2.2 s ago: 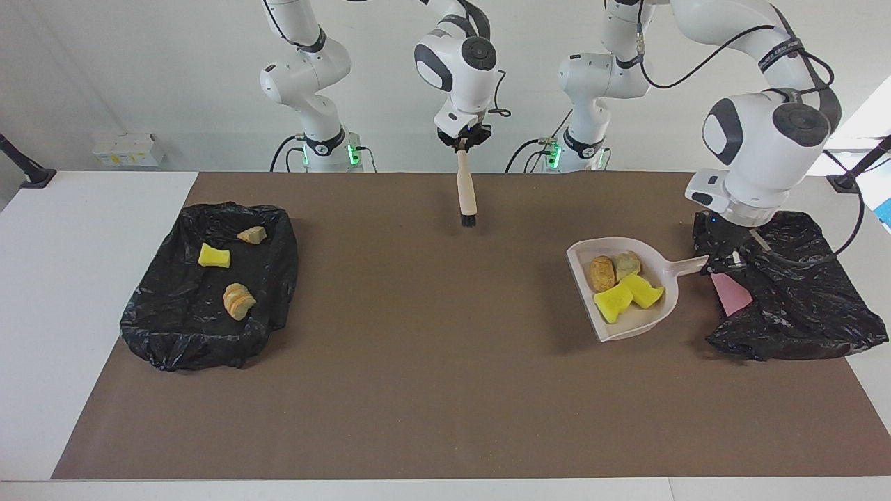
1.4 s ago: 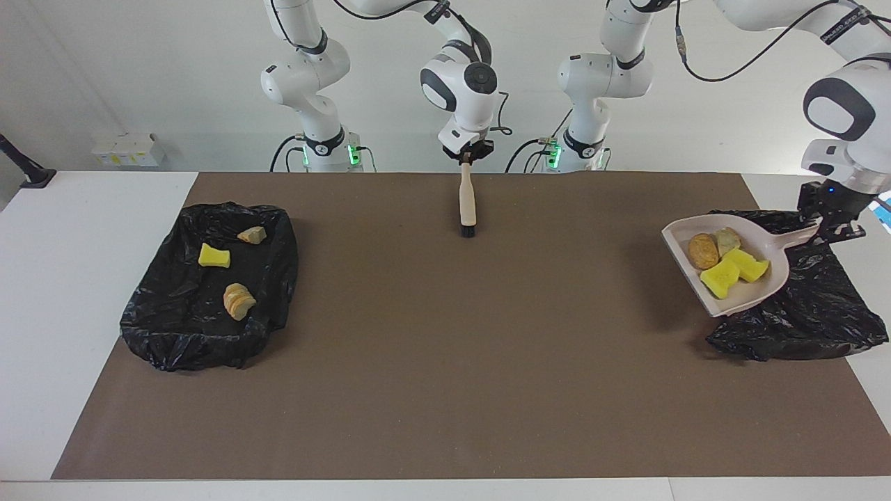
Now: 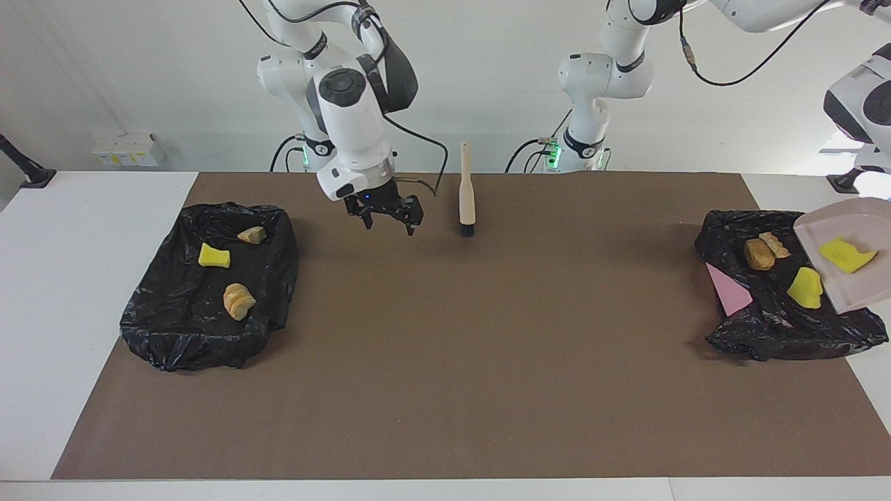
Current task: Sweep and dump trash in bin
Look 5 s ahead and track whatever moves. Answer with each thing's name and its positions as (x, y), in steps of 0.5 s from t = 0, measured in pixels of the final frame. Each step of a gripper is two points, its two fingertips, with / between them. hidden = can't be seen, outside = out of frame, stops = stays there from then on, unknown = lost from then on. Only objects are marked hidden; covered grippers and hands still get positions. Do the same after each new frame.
pale pink dustpan: (858, 253) (846, 251) (834, 250) (752, 262) (696, 269) (715, 268) (809, 253) (848, 246) (848, 240) (771, 253) (688, 268)
yellow sponge piece: (846, 256) (832, 257) (818, 259) (733, 273) (676, 283) (690, 278) (773, 260) (808, 259) (793, 270) stops
robot's left gripper: outside outside (888, 193)/outside (767, 209)/(779, 220) (725, 214)/(736, 224) (833, 215)/(844, 227) outside outside outside (826, 196)/(837, 208) (719, 212)/(732, 221)
robot's right gripper: (373, 227)/(411, 233) (274, 208)/(319, 213) (239, 166)/(287, 173) (228, 149)/(277, 155) (214, 135)/(263, 140) stops

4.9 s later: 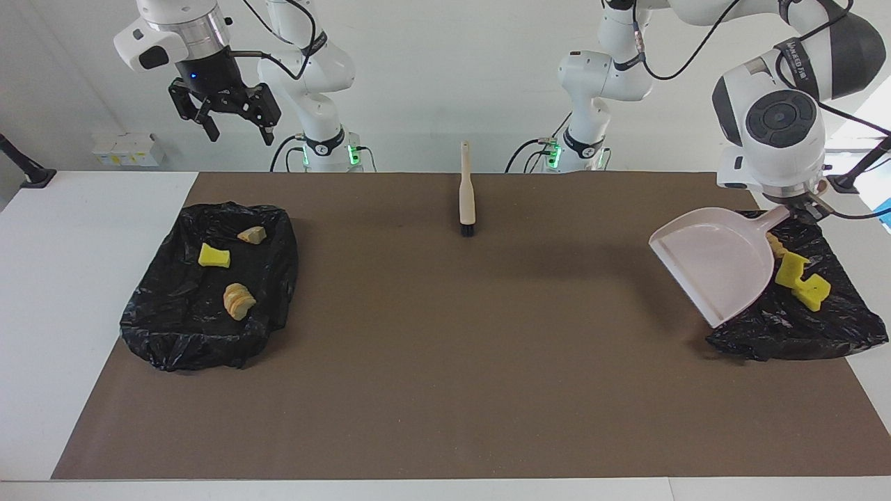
pale pink dustpan: (717, 262) (617, 284) (564, 295) (514, 306) (474, 308) (463, 306) stops
robot's left gripper: (750, 206)/(762, 216) (655, 217)/(668, 224) (576, 227)/(590, 230) (508, 247)/(521, 248) (459, 254)/(471, 255) (468, 257)/(505, 256) (536, 282)/(574, 274) (609, 291)/(651, 287) (670, 259)/(715, 258) (696, 217)/(741, 214) (696, 194)/(740, 191)

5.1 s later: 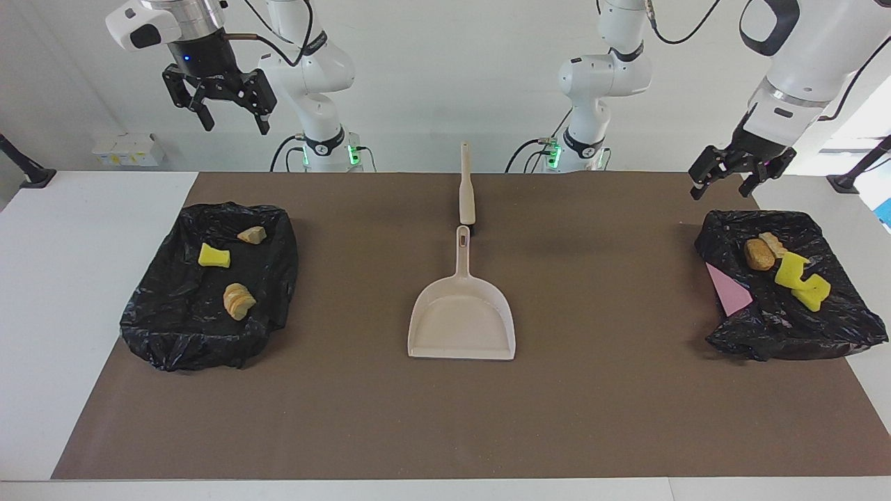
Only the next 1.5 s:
robot's left gripper: (695, 192)/(739, 189) (689, 186)/(734, 184) (688, 185)/(733, 183) (693, 169)/(740, 168)

